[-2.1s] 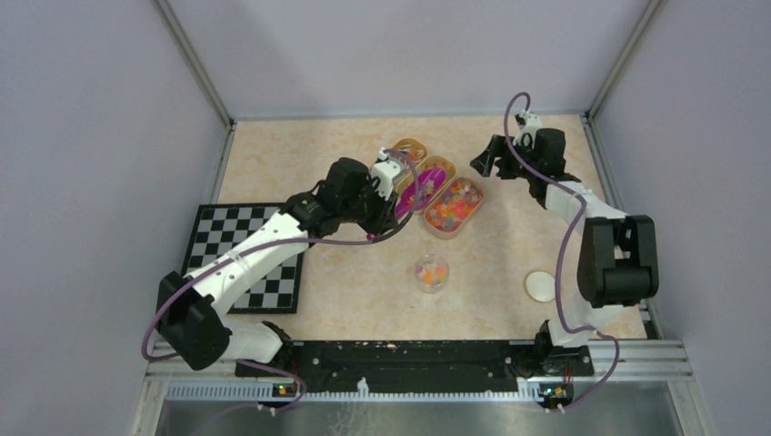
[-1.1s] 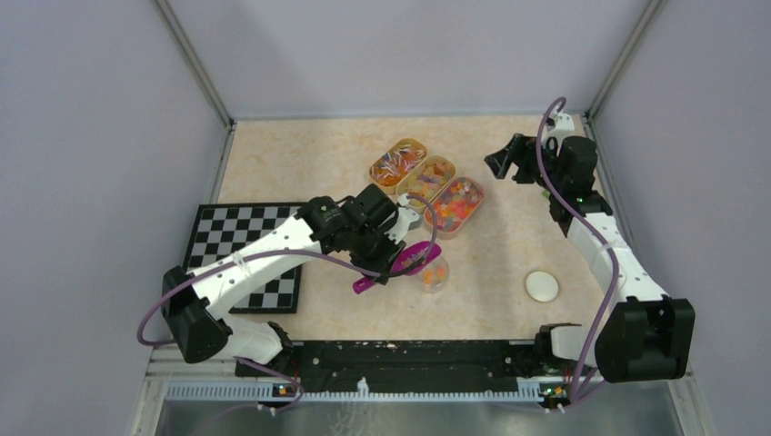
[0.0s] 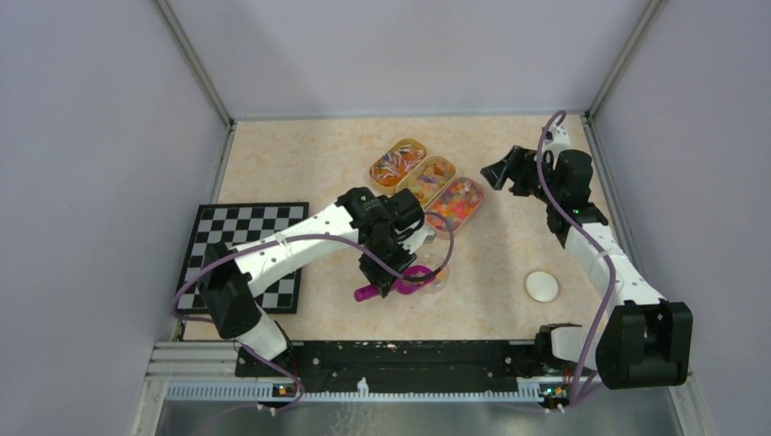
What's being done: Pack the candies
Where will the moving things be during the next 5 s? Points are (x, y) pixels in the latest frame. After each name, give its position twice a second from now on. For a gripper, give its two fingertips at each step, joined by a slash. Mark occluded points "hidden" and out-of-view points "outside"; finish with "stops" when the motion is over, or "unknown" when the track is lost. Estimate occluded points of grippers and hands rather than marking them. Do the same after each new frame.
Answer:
small orange candy: hidden hidden hidden hidden (483, 245) (528, 236) (528, 236) (528, 236) hidden hidden (528, 236)
robot's right gripper: (483, 170)/(506, 173) (482, 170)/(505, 173) (482, 174)/(505, 176) (481, 174)/(504, 176) (482, 173)/(505, 175) (483, 178)/(506, 182) (488, 185)/(512, 191) (490, 188)/(510, 194) (463, 234)/(467, 236) (441, 244)/(442, 244) (417, 261)/(418, 262)

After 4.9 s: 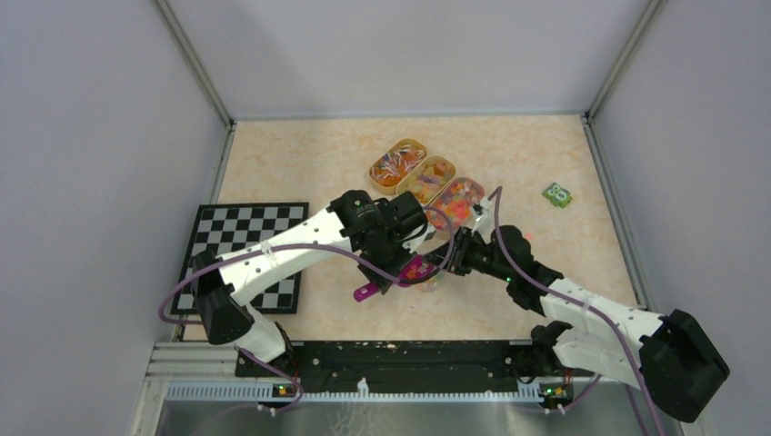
magenta plastic scoop: (400, 275) (404, 271) (404, 270) (405, 269) (416, 259) (460, 237) (472, 242) (485, 251) (495, 249) stops
robot's left gripper: (378, 285)/(384, 291) (385, 276)/(391, 281) (387, 272)/(393, 277) (388, 270)/(394, 276) (396, 265)/(401, 270) (430, 245)/(435, 251) (454, 252)/(458, 258) (463, 256)/(467, 262) (472, 255)/(475, 261) stops
robot's right gripper: (422, 256)/(424, 256) (417, 260)/(418, 260) (416, 263)/(417, 264) (416, 263)/(418, 264) (445, 223)/(452, 224) (517, 196)/(522, 199) (547, 221)/(548, 224) (542, 226)/(542, 226) (537, 231)/(537, 231) stops

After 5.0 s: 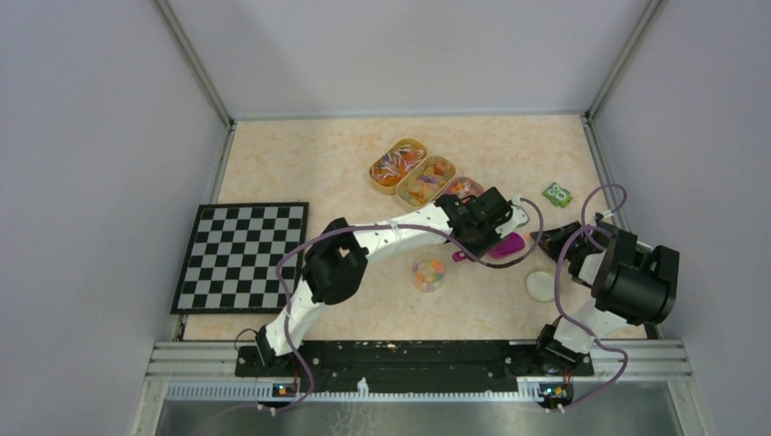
magenta plastic scoop: (496, 246) (496, 246) (496, 246) (496, 244) (496, 243) (497, 243) (497, 245) (497, 246) (496, 248) (489, 239) (470, 211)
robot's left gripper: (475, 251)/(478, 257) (475, 250)/(479, 256) (475, 250)/(479, 256) (475, 250)/(479, 255) (474, 247)/(478, 253) (474, 247)/(478, 253) (475, 249)/(479, 255) (477, 251)/(481, 257) (471, 254)/(474, 260) (468, 248)/(472, 254) (447, 220)/(452, 226)
robot's right gripper: (534, 233)/(534, 233) (533, 233)/(533, 233) (528, 232)/(529, 232) (523, 231)/(523, 231) (530, 226)/(530, 226) (534, 226)/(534, 226) (522, 231)/(522, 231) (518, 234)/(518, 234) (539, 227)/(539, 227) (528, 223)/(530, 226) (476, 225)/(494, 207)

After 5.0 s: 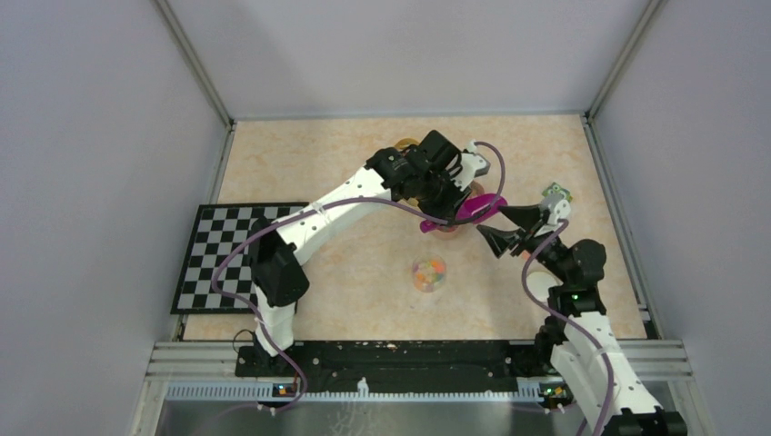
magenta plastic scoop: (470, 211) (467, 219) (464, 220) (463, 223) (463, 224) (475, 223) (474, 241) (479, 258) (488, 255) (494, 255) (495, 255)
robot's left gripper: (447, 220)/(452, 225) (447, 225)/(452, 230) (445, 220)/(448, 226) (445, 221)/(448, 230) (443, 223)/(445, 230) (457, 222)/(459, 228) (455, 236)/(457, 242) (462, 254)/(464, 261) (470, 251)/(472, 258) (475, 251)/(477, 258) (477, 251)/(478, 258)
robot's right gripper: (479, 223)/(498, 206) (467, 223)/(470, 218) (461, 222)/(461, 221) (461, 225)/(461, 225) (459, 227)/(459, 226) (479, 226)/(490, 225) (501, 221)/(520, 227) (527, 235)/(537, 243) (531, 243)/(537, 249) (531, 249)/(536, 254) (522, 250)/(524, 252)

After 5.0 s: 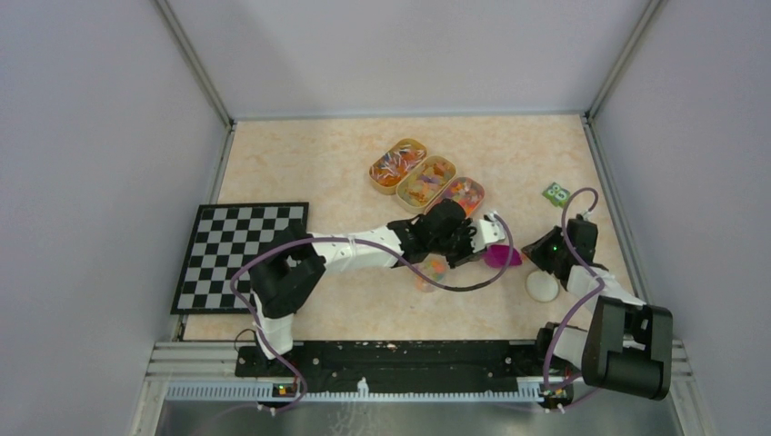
magenta plastic scoop: (495, 255) (494, 255) (477, 246) (457, 208) (415, 235) (405, 261) (401, 272) (398, 247) (395, 221) (396, 203) (402, 191)
small orange candy: (526, 254) (515, 259) (498, 242) hidden hidden hidden hidden hidden hidden hidden hidden
robot's left gripper: (477, 251)/(478, 258) (478, 253)/(479, 260) (456, 250)/(459, 256) (430, 217)/(435, 224) (392, 238)/(397, 243) (375, 275)/(380, 280) (377, 279)/(382, 283) (381, 275)/(386, 280) (382, 260)/(387, 265) (372, 200)/(378, 204) (385, 189)/(390, 192)
robot's right gripper: (525, 249)/(526, 251) (516, 250)/(517, 252) (530, 195)/(532, 197) (523, 193)/(545, 202) (518, 199)/(541, 207) (516, 204)/(539, 212) (515, 205)/(537, 214) (514, 210)/(537, 219) (511, 216)/(534, 227) (509, 209)/(526, 220) (492, 172)/(505, 181)

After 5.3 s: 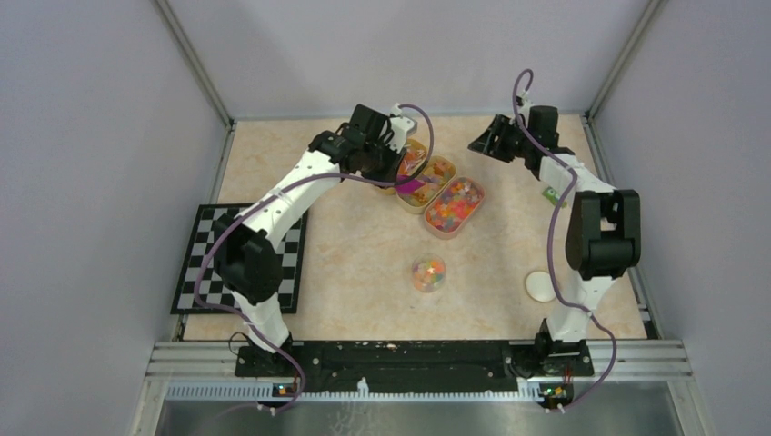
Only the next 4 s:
robot's right gripper: (469, 147)/(479, 151) (455, 152)/(460, 154) (449, 159)/(454, 160) (450, 160)/(453, 161) (450, 161)/(453, 161) (451, 163)/(454, 164) stops

